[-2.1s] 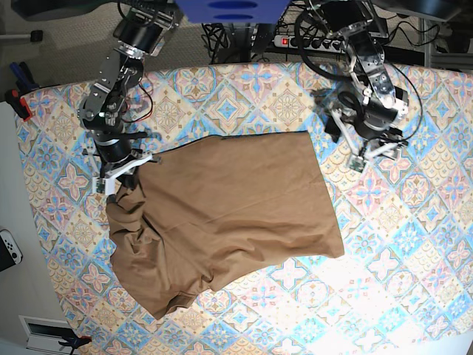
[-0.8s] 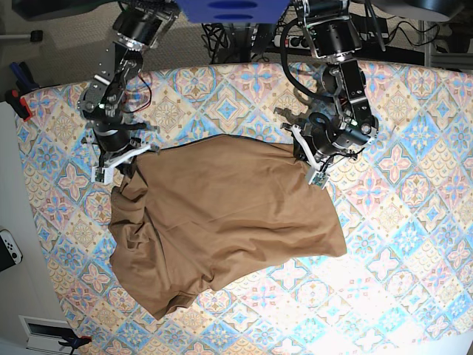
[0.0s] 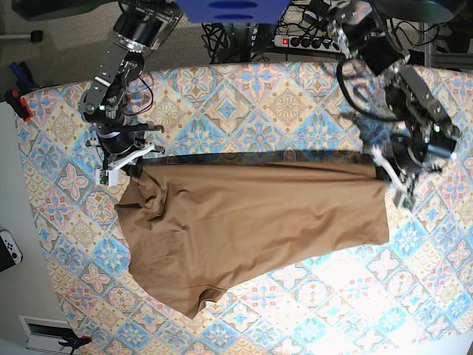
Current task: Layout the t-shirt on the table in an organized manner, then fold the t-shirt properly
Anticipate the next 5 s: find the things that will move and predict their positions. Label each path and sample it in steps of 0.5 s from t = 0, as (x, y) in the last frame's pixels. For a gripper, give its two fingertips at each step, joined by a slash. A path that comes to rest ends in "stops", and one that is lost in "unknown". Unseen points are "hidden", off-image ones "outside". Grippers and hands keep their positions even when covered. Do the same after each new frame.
brown t-shirt: (240, 222) (235, 230) (231, 239) stops
robot's left gripper: (384, 183)/(382, 183) (373, 205)/(371, 205) (371, 226)/(370, 226) (384, 243)/(357, 237) (393, 228)/(363, 220) (372, 201)/(345, 189) (348, 237)/(322, 224) (332, 266)/(307, 255) (377, 263)/(347, 252) (371, 223)/(344, 212) (357, 234)/(332, 224)
robot's right gripper: (135, 163)/(134, 163) (145, 178)/(144, 177) (144, 191)/(143, 191) (150, 191)/(149, 191) stops

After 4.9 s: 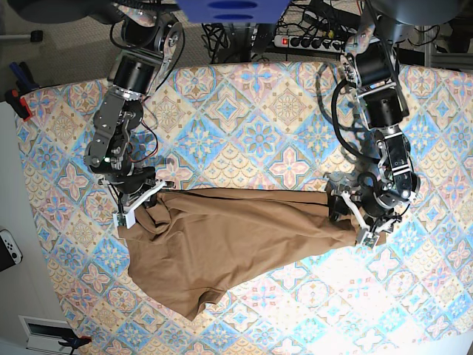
brown t-shirt: (233, 239) (233, 239) (233, 239) (238, 236) (248, 225) (250, 213) (248, 219) (250, 235) (243, 214) (238, 192) (245, 184)
robot's left gripper: (363, 233)/(338, 223) (342, 230)/(337, 227) (346, 227)/(346, 227) (355, 207)/(354, 207) (385, 180)/(384, 179) (390, 141)/(389, 141) (404, 173)/(403, 173) (417, 219)/(416, 219) (424, 180)/(423, 180) (391, 129)/(391, 128) (389, 115)/(389, 115)
robot's right gripper: (152, 191)/(151, 190) (151, 191)/(150, 191) (155, 185)/(154, 185) (155, 185)/(154, 185) (143, 204)/(142, 204) (138, 160)/(137, 160) (139, 156)/(138, 156) (126, 224)/(125, 224) (122, 164)/(121, 164) (113, 131)/(112, 130) (119, 125)/(113, 123)

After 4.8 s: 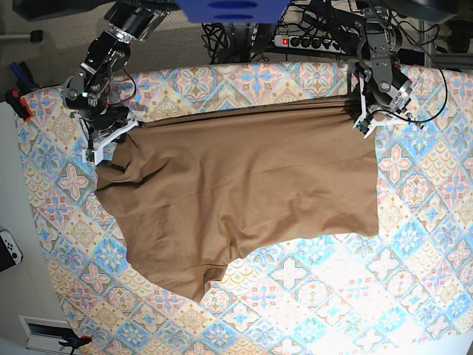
brown t-shirt: (238, 186) (256, 181) (256, 181) (256, 181) (256, 181) (256, 180) (256, 179) (256, 182) (256, 186) (256, 190) (256, 194)
robot's left gripper: (386, 115)/(386, 115) (397, 117)/(396, 116) (399, 118)/(399, 117) (404, 124)/(403, 123) (404, 124)/(404, 123) (404, 124)/(403, 123) (404, 123)/(404, 122) (398, 116)/(397, 115) (410, 131)/(409, 130) (414, 137)/(413, 136) (412, 133)/(411, 133)
robot's right gripper: (119, 127)/(118, 127) (120, 116)/(111, 113) (140, 114)/(131, 113) (158, 111)/(149, 110) (178, 105)/(170, 104) (190, 104)/(189, 104) (139, 148)/(138, 147) (137, 144)/(136, 144) (137, 151)/(136, 151) (138, 159)/(137, 159) (124, 181)/(115, 179)

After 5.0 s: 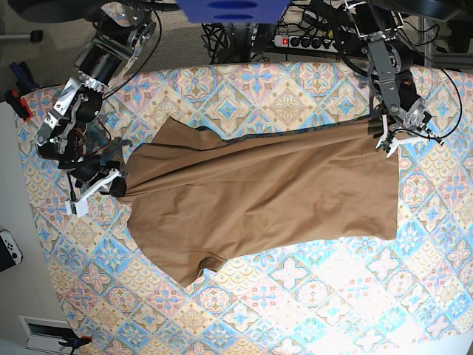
robot's right gripper: (124, 181)/(115, 179) (133, 183)/(119, 180) (129, 145)/(114, 142) (174, 130)/(159, 129) (182, 126)/(167, 124) (193, 108)/(193, 108) (203, 106)/(190, 106) (210, 110)/(201, 109) (201, 116)/(192, 116) (178, 109)/(168, 109) (168, 109)/(158, 110)

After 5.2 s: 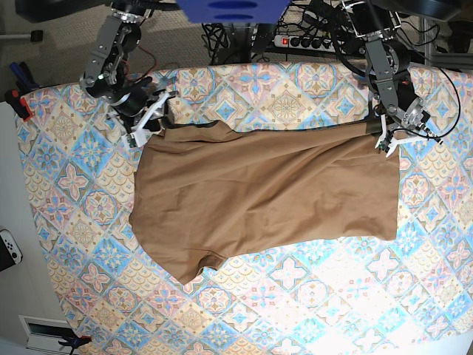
brown t-shirt: (257, 192) (257, 192) (257, 192) (257, 192) (257, 192) (257, 192) (257, 192) (257, 192) (257, 192) (256, 190) (258, 180)
robot's left gripper: (410, 132)/(409, 132) (410, 132)/(409, 132) (410, 132)/(409, 132) (410, 132)/(409, 132) (410, 132)/(409, 131) (410, 132)/(409, 131) (410, 132)/(409, 131) (410, 132)/(410, 131) (410, 132)/(409, 131) (410, 132)/(410, 131) (408, 117)/(407, 117)
robot's right gripper: (162, 110)/(150, 111) (164, 110)/(151, 112) (167, 111)/(154, 114) (155, 111)/(133, 114) (162, 114)/(142, 114) (148, 140)/(130, 138) (163, 129)/(145, 126) (177, 126)/(161, 123) (190, 121)/(180, 120) (185, 117)/(184, 117) (183, 86)/(182, 86)

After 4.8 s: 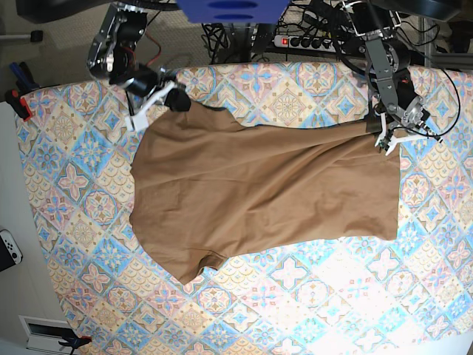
brown t-shirt: (256, 187) (262, 169) (262, 161) (263, 155) stops
robot's left gripper: (410, 130)/(410, 130) (411, 111)/(410, 111) (414, 110)/(414, 110) (416, 112)/(412, 108) (421, 118)/(408, 106) (428, 139)/(411, 131) (430, 127)/(413, 118) (436, 150)/(416, 147) (424, 168)/(404, 167) (416, 188)/(396, 186) (415, 188)/(395, 186)
robot's right gripper: (186, 96)/(185, 96) (168, 78)/(167, 78) (154, 55)/(153, 54) (156, 59)/(144, 57) (154, 61)/(139, 59) (132, 81)/(115, 78) (126, 109)/(109, 106) (146, 123)/(129, 122) (122, 176)/(105, 176) (138, 180)/(123, 179) (147, 188)/(134, 186)

